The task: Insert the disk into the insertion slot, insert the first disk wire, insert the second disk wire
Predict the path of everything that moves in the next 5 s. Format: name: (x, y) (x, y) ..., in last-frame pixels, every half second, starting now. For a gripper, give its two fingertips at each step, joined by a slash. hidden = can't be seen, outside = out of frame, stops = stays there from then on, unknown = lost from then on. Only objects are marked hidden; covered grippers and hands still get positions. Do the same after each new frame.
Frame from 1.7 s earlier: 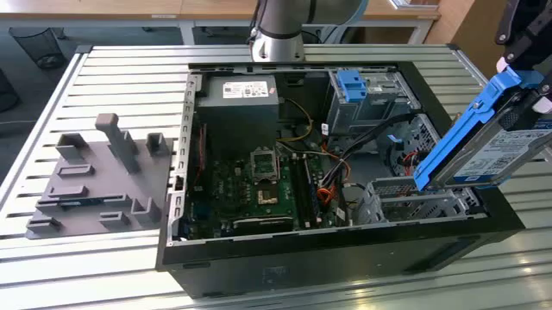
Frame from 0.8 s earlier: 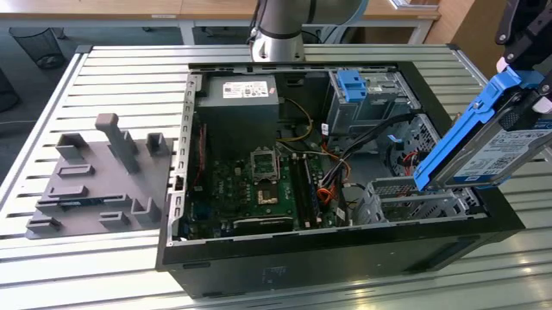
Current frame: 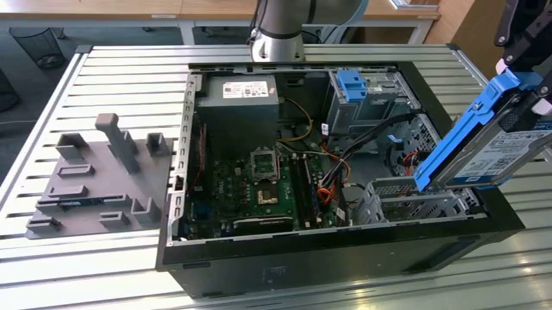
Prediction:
hard disk in blue caddy: (503, 137) (494, 138) (485, 139) (476, 140) (467, 141) (460, 142) (458, 143) (455, 144) (453, 144) (451, 145) (449, 146)
gripper: (490, 103)/(508, 123) (481, 104)/(498, 125) (470, 105)/(486, 125) (460, 105)/(475, 125) (453, 109)/(467, 128) (446, 111)/(460, 131) (443, 114)/(457, 133) (441, 116)/(454, 135) (439, 117)/(452, 136) (437, 119)/(449, 138) (434, 120)/(446, 139)

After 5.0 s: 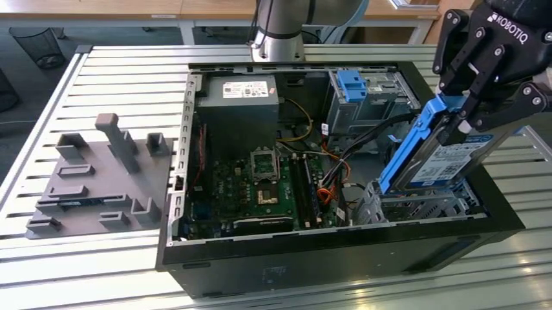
hard disk in blue caddy: (449, 146) (447, 148) (445, 149) (443, 151) (442, 152) (440, 153) (439, 155) (438, 157) (436, 159) (434, 161) (433, 163)
gripper: (434, 120)/(446, 139) (432, 122)/(443, 140) (430, 123)/(442, 142) (429, 125)/(441, 143) (428, 126)/(439, 145) (427, 128)/(438, 147) (425, 130)/(436, 149) (424, 133)/(435, 151) (422, 135)/(433, 153) (421, 137)/(431, 155) (420, 139)/(430, 157)

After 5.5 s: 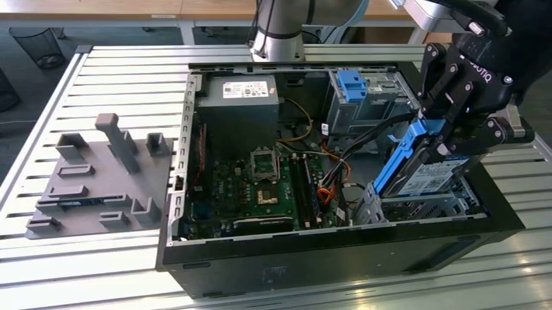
hard disk in blue caddy: (432, 164) (430, 166) (429, 168) (428, 169) (427, 170) (426, 172) (424, 174) (423, 175) (422, 177) stops
gripper: (419, 140)/(429, 158) (418, 142)/(427, 160) (416, 144)/(426, 162) (416, 145)/(425, 163) (415, 147)/(424, 165) (413, 149)/(423, 166) (412, 150)/(421, 168) (411, 152)/(420, 170) (410, 154)/(419, 171) stops

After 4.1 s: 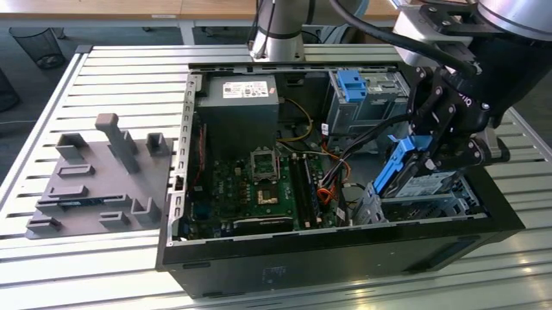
hard disk in blue caddy: (422, 177) (421, 179) (419, 181) (418, 183) (417, 184) (415, 186) (415, 188) (414, 189) (410, 194) (407, 199) (403, 204)
gripper: (410, 154)/(419, 172) (408, 156)/(417, 174) (407, 158)/(416, 175) (406, 160)/(415, 177) (405, 161)/(413, 179) (404, 163)/(412, 180) (403, 164)/(411, 182) (403, 165)/(411, 182) (402, 166)/(410, 184) (401, 168)/(409, 185) (399, 164)/(411, 190)

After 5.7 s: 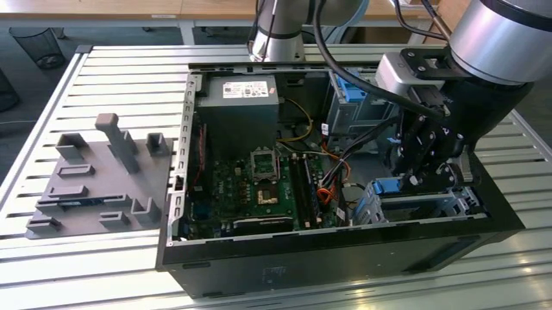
gripper: (399, 171)/(407, 188) (401, 180)/(402, 182) (401, 181)/(401, 182) (401, 182)/(401, 182) (401, 182)/(402, 182) (403, 182)/(403, 182) (404, 182)/(404, 182) (406, 182)/(406, 182) (409, 181)/(409, 182) (410, 179)/(410, 180) (412, 174)/(412, 175)

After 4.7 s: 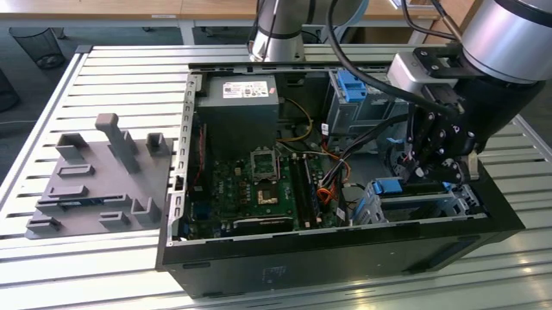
gripper: (411, 177)/(411, 177) (413, 173)/(413, 173) (414, 170)/(415, 171) (419, 168)/(419, 169) (420, 164)/(420, 164) (419, 161)/(419, 162) (419, 161)/(419, 161) (419, 160)/(419, 160) (419, 158)/(419, 159) (421, 155)/(421, 156) (425, 154)/(425, 155)

